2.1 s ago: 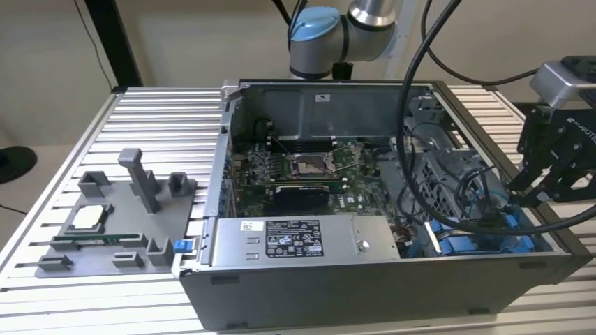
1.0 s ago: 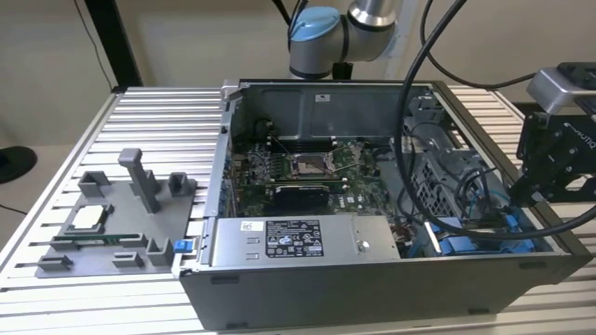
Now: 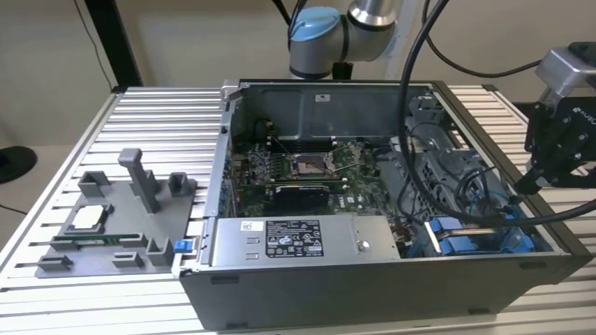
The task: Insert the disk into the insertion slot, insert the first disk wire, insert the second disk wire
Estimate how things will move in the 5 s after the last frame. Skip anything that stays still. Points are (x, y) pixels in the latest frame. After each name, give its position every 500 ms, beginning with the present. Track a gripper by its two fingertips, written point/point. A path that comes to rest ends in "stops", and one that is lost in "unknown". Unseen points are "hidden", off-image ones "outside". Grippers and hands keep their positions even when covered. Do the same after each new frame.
gripper: (523, 189)/(523, 189) (512, 160)/(550, 214) (514, 161)/(553, 215) (516, 165)/(556, 220) (515, 168)/(554, 224) (514, 170)/(552, 226) stops

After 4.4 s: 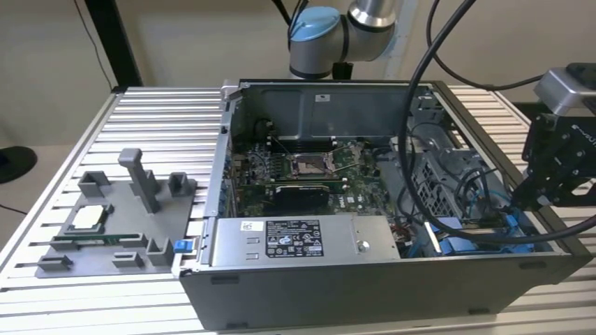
blue disk cable: (499, 196) (499, 196) (499, 196) (499, 196) (499, 196) (500, 196) (500, 196) (498, 194) (493, 191) (488, 188) (484, 187)
gripper: (513, 170)/(549, 225) (512, 169)/(548, 224) (511, 168)/(546, 223) (520, 199)/(520, 199) (519, 198)/(519, 198) (520, 194)/(520, 194) (521, 186)/(521, 186) (513, 183)/(513, 183) (504, 182)/(504, 182) (494, 179)/(494, 179) (486, 180)/(486, 180)

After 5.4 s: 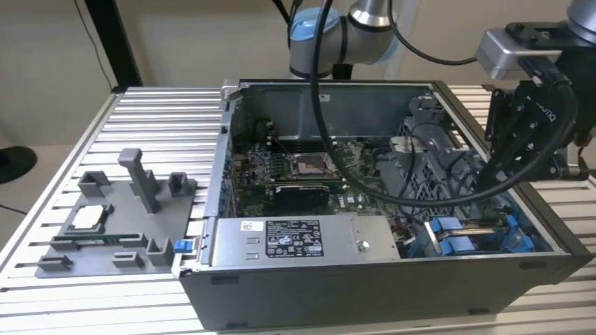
blue disk cable: (481, 189) (480, 192) (479, 194) (478, 196) (478, 197) (478, 199) (478, 200) (478, 201) stops
gripper: (486, 183)/(486, 183) (482, 187)/(482, 187) (480, 190)/(480, 190) (479, 194)/(479, 194) (479, 198)/(479, 198) (480, 199)/(480, 199) (480, 200)/(480, 200) (481, 201)/(481, 201) (481, 203)/(481, 203) stops

